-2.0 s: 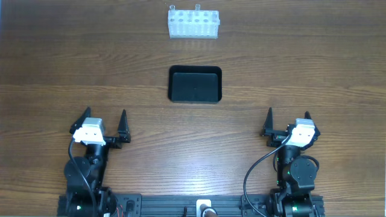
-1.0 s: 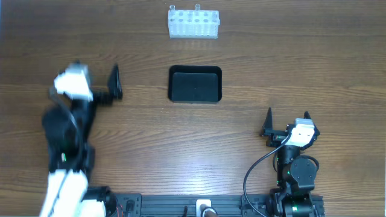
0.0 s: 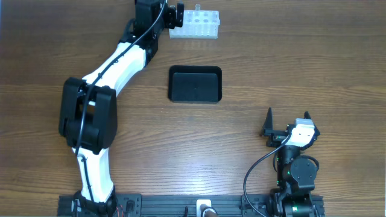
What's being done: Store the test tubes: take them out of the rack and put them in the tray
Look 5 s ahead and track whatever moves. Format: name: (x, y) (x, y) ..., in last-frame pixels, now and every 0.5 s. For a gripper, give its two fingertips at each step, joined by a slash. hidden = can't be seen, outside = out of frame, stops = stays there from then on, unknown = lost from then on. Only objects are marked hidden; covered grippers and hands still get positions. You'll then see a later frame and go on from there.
clear test tube: (173, 19) (173, 19) hidden hidden hidden hidden hidden hidden hidden (177, 52) (177, 69)
robot's left gripper: outside/(181, 1) (157, 2)/(184, 6) (161, 7)/(182, 10) (165, 6)/(178, 7) (166, 5)/(179, 6) (169, 5)/(176, 6) (171, 5)/(175, 5) (171, 5)/(175, 5) outside (168, 26)/(172, 26) (177, 57)/(181, 57)

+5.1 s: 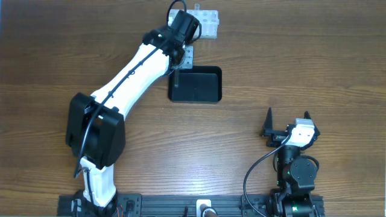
clear test tube: (177, 73) (176, 80) (175, 82) (174, 84) stops
robot's left gripper: (177, 58)/(181, 59) (177, 65)/(180, 65) (177, 69)/(180, 69) (173, 69)/(183, 70) (166, 41)/(195, 41) (165, 8)/(196, 5) (174, 16)/(199, 17) (179, 14)/(197, 14) (183, 12)/(194, 12) (188, 12)/(192, 12) (189, 12)/(192, 12)

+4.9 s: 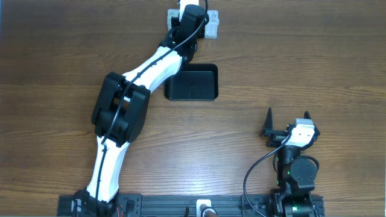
clear test tube: hidden hidden hidden (183, 71) (182, 74) (182, 79) (181, 84) (185, 84) stops
robot's left gripper: (189, 12)/(192, 12) outside (174, 11)/(178, 11) (179, 52)/(182, 52) (182, 64)/(185, 63) (181, 66)/(185, 67) (181, 71)/(185, 71) (171, 49)/(195, 49) outside (72, 59)/(111, 59) (80, 101)/(115, 101)

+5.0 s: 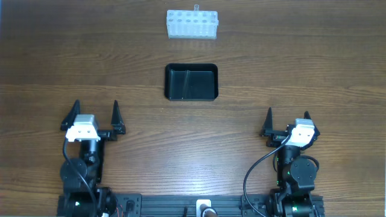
robot's left gripper: (80, 101)/(115, 101) (91, 108)/(124, 110) stops
robot's right gripper: (271, 109)/(304, 112) (271, 109)/(304, 112) (271, 109)/(304, 112) (271, 109)/(304, 112) (271, 109)/(304, 112) (274, 98)/(308, 103) (226, 50)/(258, 45) (174, 29)/(203, 26) (172, 11)/(200, 12) (182, 4)/(207, 5) (186, 7)/(203, 7)

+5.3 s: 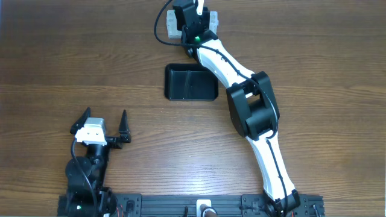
clear test tube: hidden hidden hidden hidden (201, 71) (198, 73) (195, 78) (195, 83) (196, 84) (198, 84) (199, 86)
robot's right gripper: (189, 7)/(200, 7) (193, 7)/(197, 7) (195, 6)/(197, 6) outside (201, 34)/(203, 34) (197, 59)/(199, 59) (196, 64)/(197, 64) (195, 69)/(199, 70) (189, 67)/(203, 68) outside (202, 12)/(230, 10)

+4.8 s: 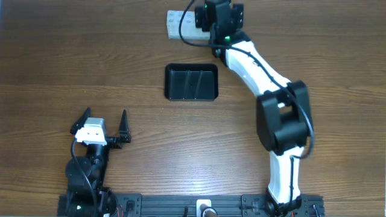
clear test tube: hidden hidden hidden hidden hidden hidden hidden (194, 81) (194, 84) (199, 86) (200, 87)
robot's right gripper: (203, 7)/(232, 6) (203, 11)/(229, 9) (209, 13)/(220, 12) (213, 13)/(215, 12) (213, 12)/(215, 11) outside (204, 40)/(206, 40) (194, 65)/(196, 66) (193, 70)/(198, 70) (187, 64)/(203, 65) (239, 3)/(277, 3)

